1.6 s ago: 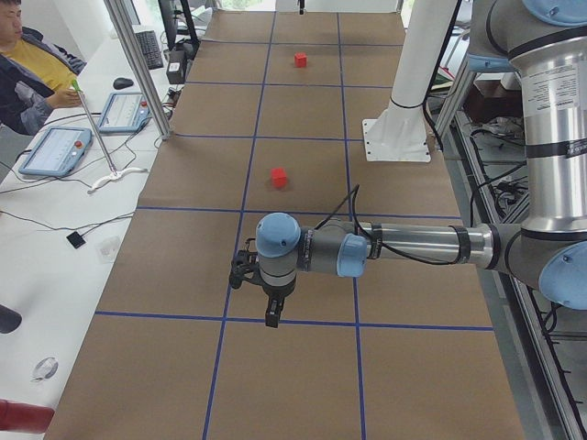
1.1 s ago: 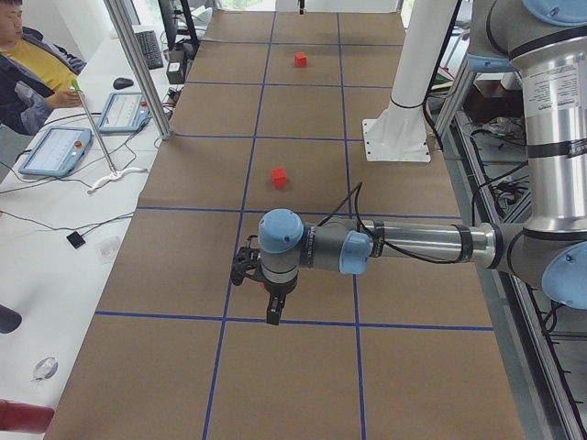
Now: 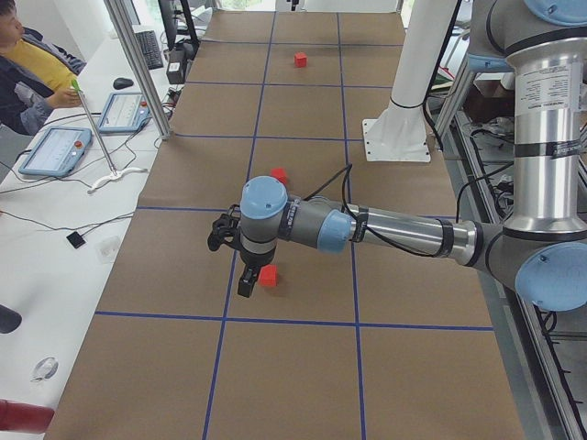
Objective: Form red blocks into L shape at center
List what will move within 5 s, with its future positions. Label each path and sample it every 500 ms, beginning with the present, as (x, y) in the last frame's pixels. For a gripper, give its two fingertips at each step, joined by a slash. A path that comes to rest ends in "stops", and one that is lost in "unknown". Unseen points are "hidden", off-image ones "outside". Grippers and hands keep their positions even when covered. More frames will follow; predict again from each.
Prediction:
red block: (300, 60) (300, 60) (300, 60) (300, 60) (300, 60) (301, 61) (301, 61) (296, 65) (287, 71) (278, 78) (284, 97)
robot's left gripper: (246, 292)/(260, 262) (228, 278)/(243, 250) stops
robot's right gripper: (293, 13)/(288, 4) (289, 14)/(284, 6) (286, 30)/(280, 25) (291, 48)/(288, 42) (300, 57)/(296, 49) (301, 61)/(297, 53) (302, 64)/(297, 56) (300, 64)/(297, 59) (287, 67)/(284, 63) (276, 80)/(274, 74) (281, 100)/(281, 94)

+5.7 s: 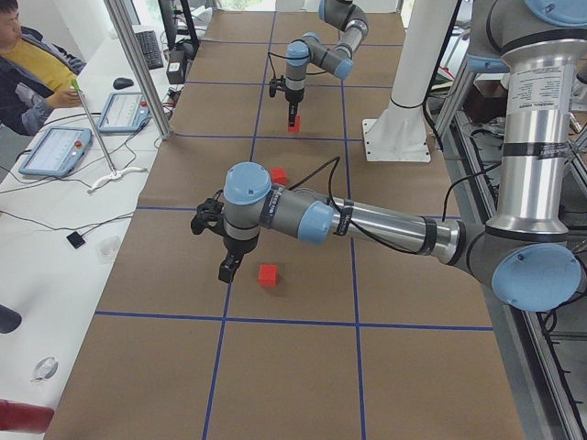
robot's left gripper: (229, 278)/(245, 250) (229, 279)/(245, 251) (229, 278)/(245, 250) (229, 279)/(245, 251) (229, 279)/(245, 251) (229, 279)/(245, 251) (229, 279)/(245, 251) (227, 275)/(243, 248) (219, 247)/(236, 223) (243, 197)/(254, 175) (266, 183)/(270, 163)
robot's right gripper: (291, 128)/(293, 120) (291, 134)/(293, 126) (293, 135)/(294, 127) (294, 137)/(295, 129) (295, 138)/(295, 130) (295, 138)/(295, 130) (294, 139)/(295, 125) (279, 127)/(282, 114) (254, 85)/(255, 74) (253, 48)/(253, 38) (267, 26)/(265, 17)

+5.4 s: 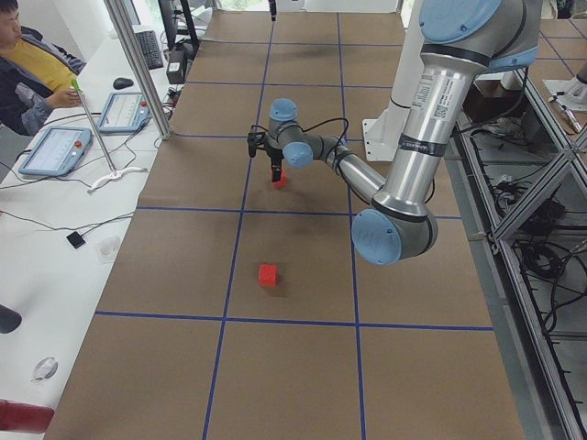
red block: (278, 177) (278, 177) (278, 177) (276, 174) (268, 151) (266, 137) (272, 135) (275, 133) stops
robot's left gripper: (274, 181)/(273, 162) (279, 180)/(276, 163) (282, 183)/(280, 167) (281, 179)/(280, 170) (272, 158)/(273, 148) (269, 137)/(271, 129) (276, 136)/(278, 129) (279, 135)/(281, 127) stops

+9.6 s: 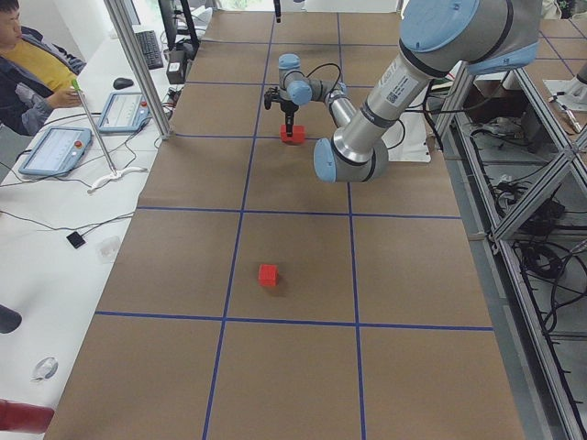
robot's left gripper: (290, 137)/(290, 129) (290, 137)/(290, 128) (290, 133)/(292, 121) (285, 151)/(291, 136) (266, 201)/(276, 184) (259, 250)/(268, 229) (260, 281)/(267, 257) (261, 286)/(266, 261) (260, 284)/(266, 260) (262, 283)/(268, 259) (266, 282)/(272, 260)

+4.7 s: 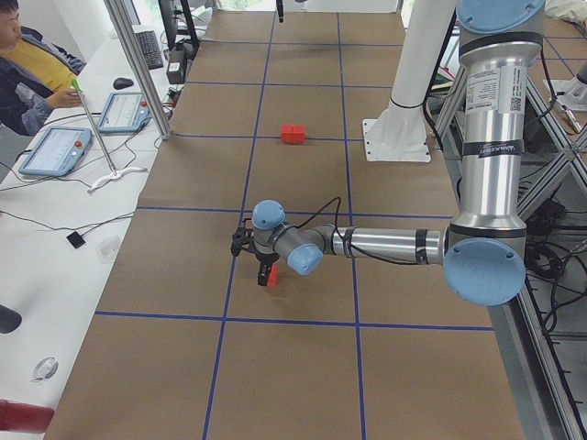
red block: (268, 275) (268, 275) (268, 275) (263, 261) (255, 237) (255, 208) (267, 173) (275, 146) (275, 142) stops
robot's left gripper: (264, 282)/(271, 259) (267, 284)/(273, 261) (268, 285)/(273, 264) (268, 283)/(272, 267) (259, 263)/(265, 251) (244, 201)/(253, 192) (256, 164)/(266, 156) (277, 142)/(287, 134) (274, 137)/(286, 132) (271, 141)/(283, 139) (274, 139)/(286, 138)
robot's right gripper: (282, 24)/(280, 15) (282, 24)/(280, 16) (282, 24)/(280, 15) (282, 24)/(280, 16) (282, 24)/(280, 16) (282, 24)/(280, 15) (283, 25)/(281, 16) (285, 23)/(283, 15) (286, 14)/(284, 6) (291, 14)/(287, 6) (292, 15)/(288, 6)

